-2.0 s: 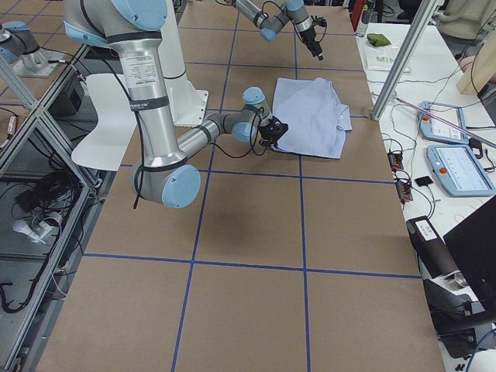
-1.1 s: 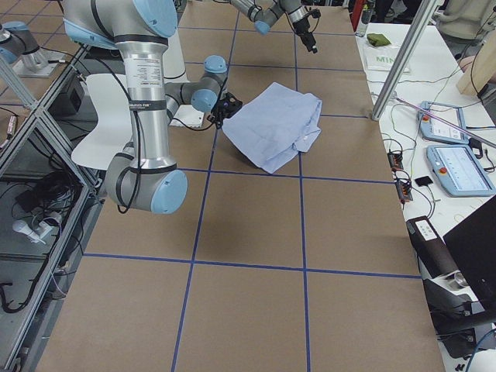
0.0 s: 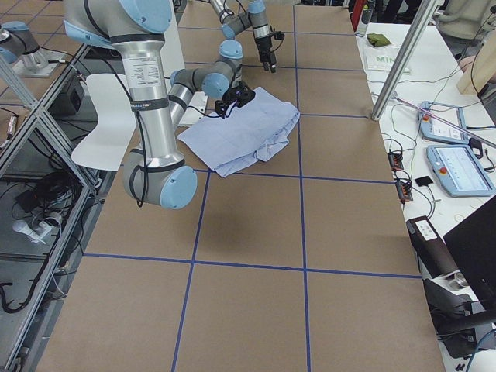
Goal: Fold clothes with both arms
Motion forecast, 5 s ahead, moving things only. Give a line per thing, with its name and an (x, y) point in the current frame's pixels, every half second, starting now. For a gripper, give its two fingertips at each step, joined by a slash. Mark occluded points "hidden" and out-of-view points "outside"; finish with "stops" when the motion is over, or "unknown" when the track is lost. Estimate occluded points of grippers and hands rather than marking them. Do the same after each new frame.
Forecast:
light blue shirt: (241, 130) (241, 130) (241, 130) (241, 130) (241, 130) (256, 124) (273, 116) (281, 115) stops
robot's left gripper: (266, 73)/(272, 75) (257, 82)/(263, 85) (256, 86)/(260, 89) (258, 89)/(261, 92) (260, 91)/(260, 91) (277, 86)/(277, 86) (318, 83)/(318, 84) (327, 83)/(330, 84) (313, 72)/(317, 74) stops
robot's right gripper: (241, 108)/(226, 118) (266, 117)/(253, 129) (271, 122)/(258, 134) (271, 124)/(258, 136) (271, 125)/(258, 136) (271, 125)/(258, 137) (270, 123)/(258, 135) (266, 113)/(255, 127) (250, 108)/(239, 121) (240, 111)/(228, 122) (238, 115)/(227, 126)

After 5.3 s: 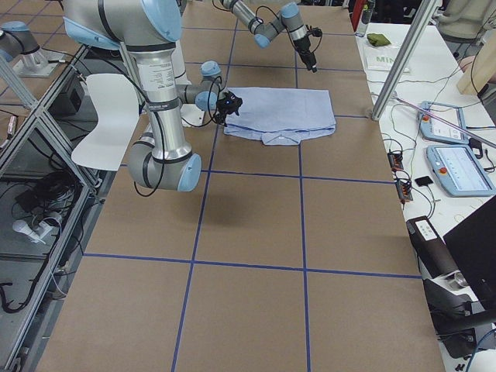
robot's left gripper: (310, 71)/(315, 73) (310, 71)/(315, 73) (310, 71)/(315, 73) (310, 71)/(315, 73) (310, 71)/(315, 73) (310, 71)/(315, 73) (310, 72)/(315, 73) (310, 72)/(315, 73) (310, 72)/(315, 73) (306, 70)/(311, 71) (266, 73)/(272, 72)
robot's right gripper: (236, 117)/(226, 126) (233, 121)/(230, 124) (231, 122)/(231, 122) (231, 128)/(231, 128) (234, 128)/(228, 133) (233, 123)/(221, 133) (232, 123)/(219, 134) (231, 127)/(220, 136) (227, 132)/(225, 134) (227, 128)/(226, 128) (222, 124)/(222, 124)

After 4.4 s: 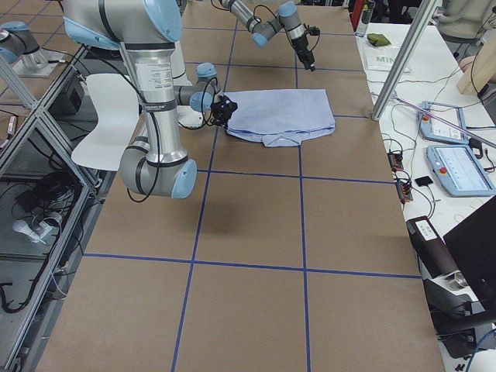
light blue shirt: (280, 116) (277, 116) (276, 116) (275, 116) (275, 116) (275, 116) (275, 116) (275, 113) (277, 111) (285, 112) (290, 112)
robot's left gripper: (308, 70)/(313, 72) (273, 72)/(278, 72) (231, 83)/(237, 83) (223, 89)/(228, 90) (222, 92)/(227, 93) (223, 93)/(225, 93) (224, 91)/(224, 91) (224, 73)/(224, 73) (246, 59)/(246, 59) (275, 57)/(275, 57) (294, 61)/(294, 61)
robot's right gripper: (227, 129)/(227, 129) (223, 124)/(223, 124) (221, 123)/(220, 124) (220, 124)/(220, 124) (221, 124)/(220, 124) (221, 124)/(220, 124) (221, 124)/(221, 124) (222, 109)/(221, 109) (247, 96)/(247, 96) (277, 99)/(277, 99) (295, 105)/(295, 105)

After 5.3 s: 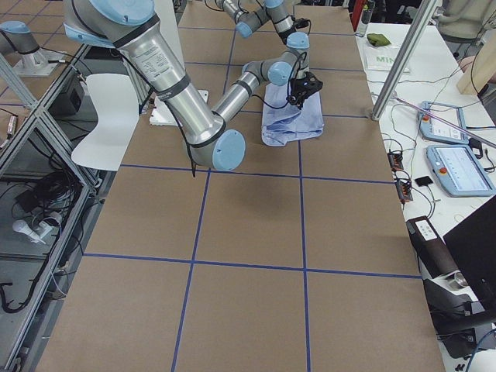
robot's left gripper: (301, 66)/(301, 66) (312, 75)/(313, 75) (323, 73)/(329, 73) (322, 61)/(326, 63) (315, 35)/(315, 38) (306, 4)/(304, 8) outside outside outside outside outside
robot's right gripper: (300, 108)/(300, 108) (309, 116)/(308, 116) (331, 110)/(321, 118) (343, 114)/(331, 127) (347, 142)/(339, 160) (324, 168)/(321, 189) (290, 181)/(288, 205) (281, 189)/(279, 214) (262, 207)/(260, 232) (252, 218)/(250, 243) (253, 219)/(250, 245)

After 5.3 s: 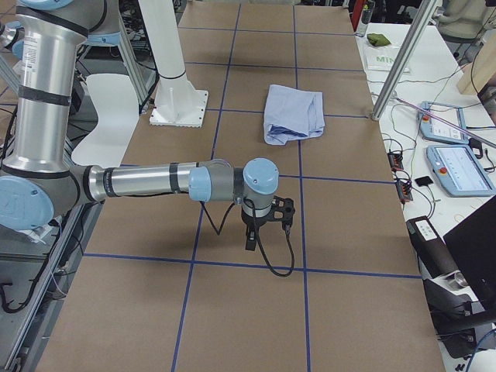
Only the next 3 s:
robot's right gripper: (253, 220)/(250, 246) (258, 217)/(256, 243) (262, 215)/(260, 241) stops

